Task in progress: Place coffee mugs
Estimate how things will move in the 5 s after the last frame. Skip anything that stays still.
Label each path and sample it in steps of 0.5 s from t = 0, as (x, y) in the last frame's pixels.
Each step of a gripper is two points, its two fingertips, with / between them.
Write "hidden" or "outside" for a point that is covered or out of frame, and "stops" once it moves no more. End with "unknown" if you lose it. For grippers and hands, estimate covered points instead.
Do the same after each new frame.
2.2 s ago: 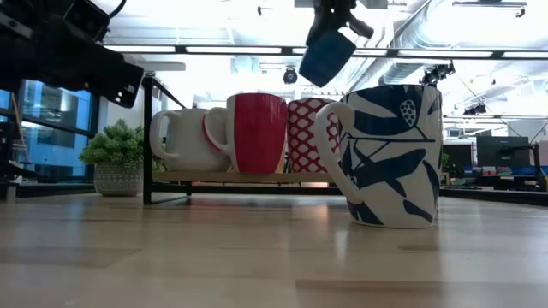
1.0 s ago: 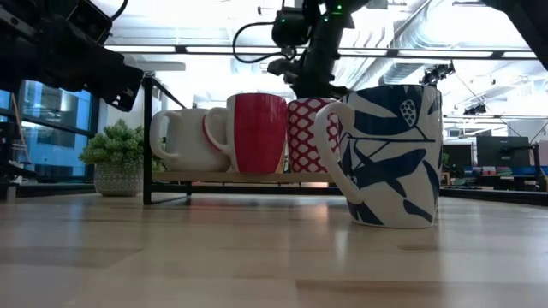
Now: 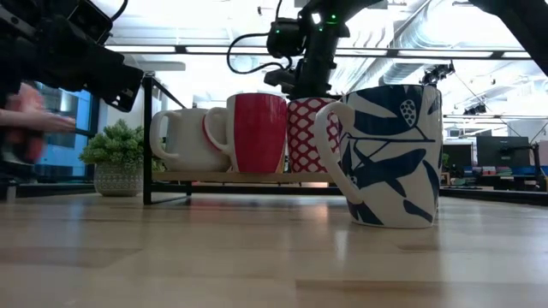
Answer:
robot's left gripper: (139, 76)/(124, 65) (139, 76)/(124, 65) (139, 76)/(123, 65) (139, 76)/(123, 65) (139, 76)/(123, 65) (139, 76)/(123, 65) (139, 76)/(123, 65) (141, 67)/(125, 56) (151, 42)/(138, 26) (158, 20)/(147, 3) outside
robot's right gripper: (299, 144)/(299, 144) (300, 146)/(300, 146) (299, 148)/(299, 148) (298, 147)/(300, 148) (293, 146)/(301, 148) (289, 132)/(299, 136) (303, 83)/(312, 87) (328, 7)/(334, 15) (415, 31)/(420, 37) (434, 66)/(431, 80) (453, 15)/(438, 36)

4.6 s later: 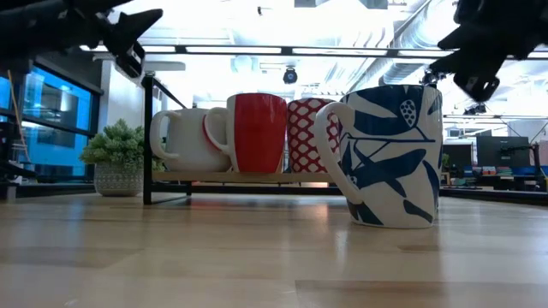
white mug with blue leaf pattern: (388, 156) (388, 156) (388, 156) (388, 156) (388, 156) (388, 156) (377, 149) (349, 82) (338, 54) (341, 75) (343, 86)
robot's left gripper: (160, 13)/outside outside (172, 2)/outside (172, 9)/outside outside outside (160, 8)/outside (160, 17)/outside (159, 23)/(146, 6) (159, 23)/(147, 6) (157, 20)/(143, 2)
robot's right gripper: (431, 65)/(426, 80) outside/(450, 20) (439, 35)/(426, 55) (397, 49)/(388, 61) (377, 133)/(371, 140) (371, 163)/(367, 166) (363, 169)/(363, 171) (332, 124)/(332, 124) (340, 35)/(340, 35) (352, 68)/(352, 68) (358, 94)/(358, 94)

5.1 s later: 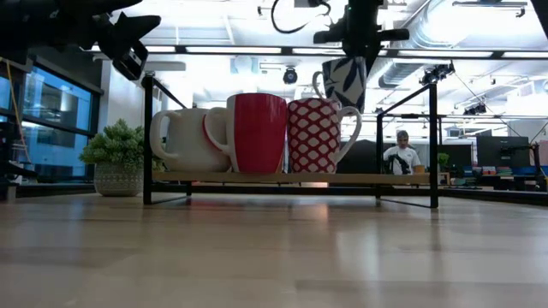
white mug with blue leaf pattern: (343, 86) (355, 105) (363, 125) (362, 129) (361, 128) (361, 128) (361, 128) (361, 137) (361, 144) stops
robot's right gripper: (358, 91)/(358, 91) (368, 101)/(368, 101) (375, 125)/(375, 125) (376, 127)/(376, 127) (376, 127)/(376, 127) (377, 127)/(377, 127) (379, 127)/(379, 127) (381, 135)/(381, 135) (378, 144)/(378, 144) (373, 144)/(379, 143) (371, 144)/(381, 142)

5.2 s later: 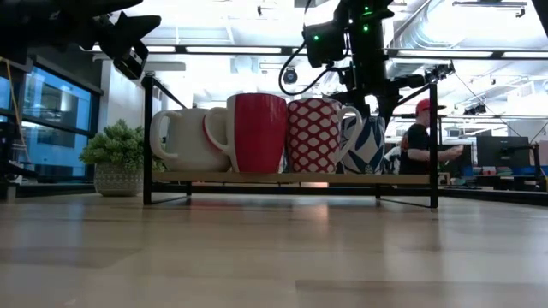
robot's right gripper: (369, 143)/(381, 141) (365, 141)/(377, 138) (359, 132)/(371, 129) (338, 92)/(348, 94) (367, 29)/(370, 37) outside outside outside outside stops

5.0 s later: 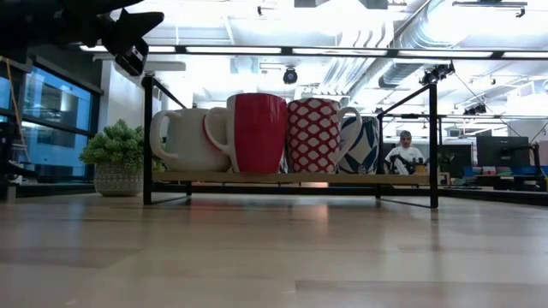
white mug with grey diamond pattern: hidden hidden hidden (472, 145) (392, 71) (347, 57) (328, 98) (285, 123) (283, 125) (275, 132) (265, 144)
robot's left gripper: (159, 16)/outside (159, 16)/outside (160, 5)/outside outside outside outside outside outside outside outside outside
robot's right gripper: outside outside outside (416, 153)/(417, 153) (328, 48)/(328, 48) (319, 54)/(319, 54) (293, 96)/(293, 96) (272, 123)/(272, 123) (290, 125)/(290, 125) (296, 131)/(296, 131) (295, 155)/(295, 155)

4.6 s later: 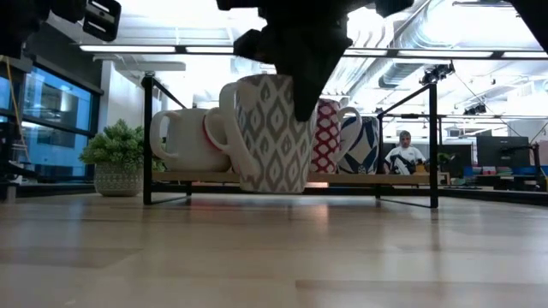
white mug with grey diamond pattern: (273, 133) (263, 146) (262, 154) (267, 157) stops
robot's right gripper: (294, 136)/(294, 136) (290, 155)/(290, 155) (280, 152)/(275, 153) (305, 152)/(293, 154) (285, 143)/(274, 145) (281, 96)/(273, 105) outside outside (304, 42)/(309, 53) (247, 35)/(263, 47) (271, 57)/(288, 64)

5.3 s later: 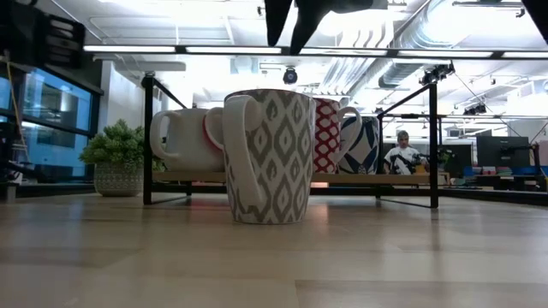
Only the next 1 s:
robot's left gripper: (17, 43)/outside (83, 50)/(54, 44) (85, 53)/(56, 47)
robot's right gripper: (271, 64)/(287, 70) (288, 97)/(306, 100) (287, 136)/(309, 136)

